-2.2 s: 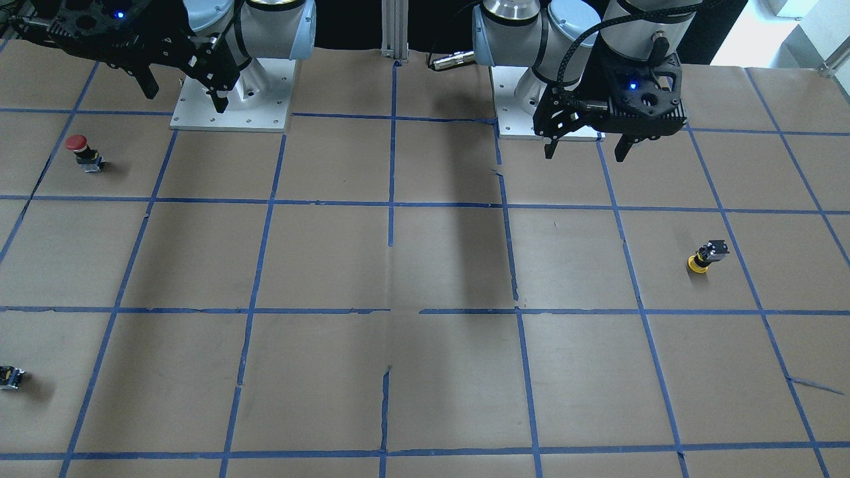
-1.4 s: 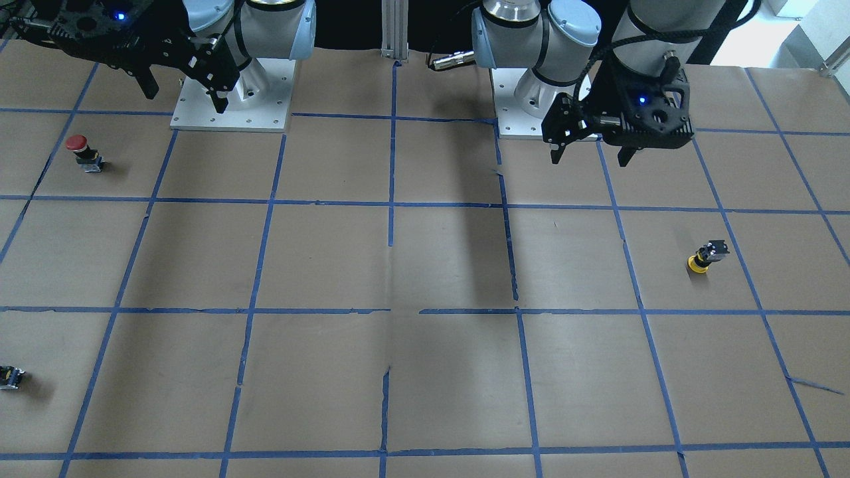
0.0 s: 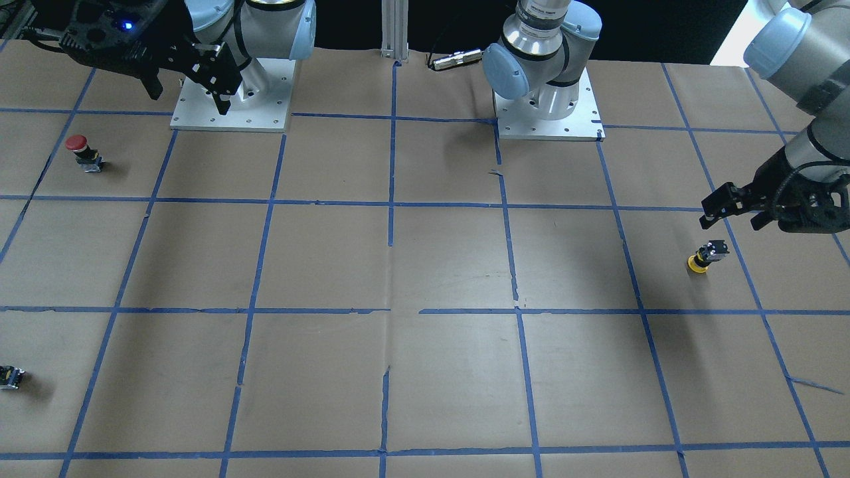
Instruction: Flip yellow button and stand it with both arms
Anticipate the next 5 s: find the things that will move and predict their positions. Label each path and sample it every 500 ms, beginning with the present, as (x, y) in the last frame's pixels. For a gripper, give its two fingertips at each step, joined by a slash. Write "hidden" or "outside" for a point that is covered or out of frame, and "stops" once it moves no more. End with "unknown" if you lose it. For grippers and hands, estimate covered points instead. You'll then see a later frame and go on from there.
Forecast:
yellow push button: (707, 256) (707, 256) (707, 256) (707, 257) (707, 258) (707, 260) (687, 252) (573, 203) (489, 157) (433, 113) (377, 69)
robot's left gripper: (759, 239)/(715, 238) (757, 250)/(716, 249) (743, 249)/(703, 249) (738, 251)/(697, 253) (733, 253)/(696, 254) (723, 256)/(705, 256) (715, 245)/(696, 243) (605, 212)/(591, 203) (463, 136)/(452, 118) (389, 78)/(382, 54) (366, 59)/(360, 31)
robot's right gripper: (219, 108)/(156, 94) (220, 110)/(158, 96) (220, 111)/(158, 97) (220, 112)/(158, 97) (220, 111)/(157, 97) (218, 113)/(155, 99) (210, 126)/(146, 112) (223, 123)/(163, 109) (266, 123)/(225, 107) (266, 116)/(261, 94) (288, 82)/(289, 61)

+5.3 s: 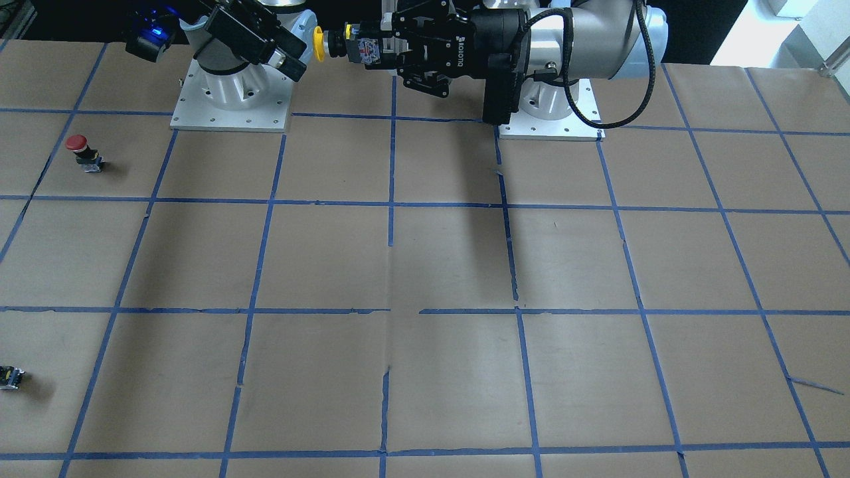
yellow push button: (347, 45) (347, 43) (346, 40) (345, 37) (345, 34) (345, 33) (345, 32) (345, 32) (325, 60) (299, 95) (260, 128)
robot's left gripper: (363, 57)/(358, 29) (363, 53)/(358, 24) (362, 51)/(358, 23) (362, 49)/(357, 21) (361, 47)/(357, 18) (361, 46)/(356, 17) (361, 46)/(356, 17) (362, 47)/(357, 18) (375, 63)/outside (409, 88)/(385, 34) (489, 153)/(446, 124)
robot's right gripper: (299, 71)/(300, 51) (304, 54)/(310, 34) (308, 52)/(316, 33) (312, 50)/(319, 32) (315, 45)/(322, 25) (318, 36)/(324, 16) (321, 37)/(326, 19) (325, 35)/(328, 24) (321, 38)/(324, 29) (286, 88)/(283, 81) (226, 144)/(211, 142)

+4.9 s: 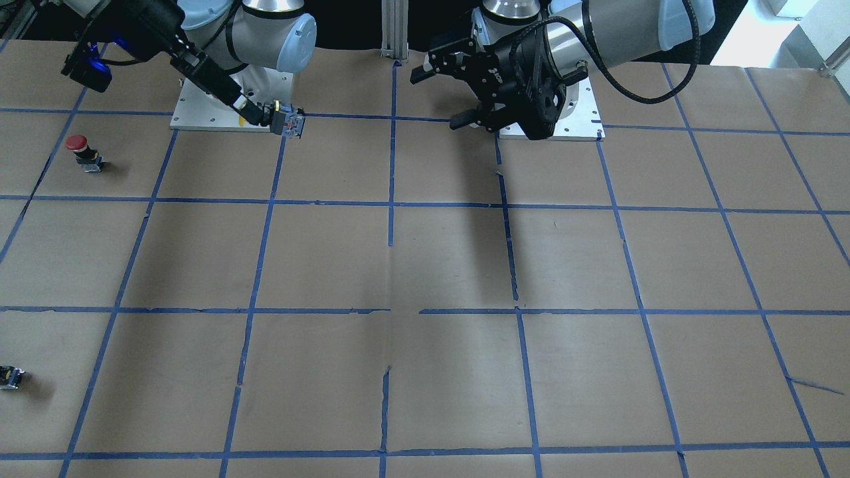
yellow push button: (280, 119) (212, 150) (144, 180) (75, 211) (56, 223) (52, 233) (50, 244) (50, 252) stops
robot's left gripper: (464, 134)/(426, 98) (554, 190)/(501, 178) (609, 188)/(550, 190) (610, 187)/(549, 189) (606, 173)/(544, 171) (612, 164)/(549, 162) (613, 164)/(550, 163) (616, 160)/(552, 160) (618, 171)/(554, 171) stops
robot's right gripper: (243, 128)/(232, 124) (184, 184)/(160, 187) (124, 200)/(98, 211) (74, 206)/(50, 221) (56, 213)/(36, 230) (47, 235)/(29, 253) (41, 236)/(25, 253) (51, 243)/(35, 260) (53, 232)/(21, 265) (31, 205)/outside (28, 184)/outside

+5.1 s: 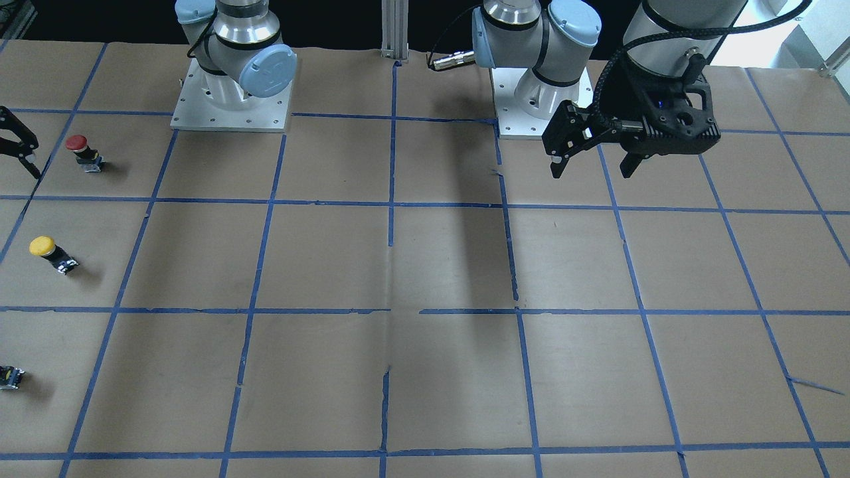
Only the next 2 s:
robot's right gripper: (29, 178)/outside (61, 154)/outside (150, 134)/(84, 130) (238, 108)/(172, 102) (241, 114)/(178, 107)

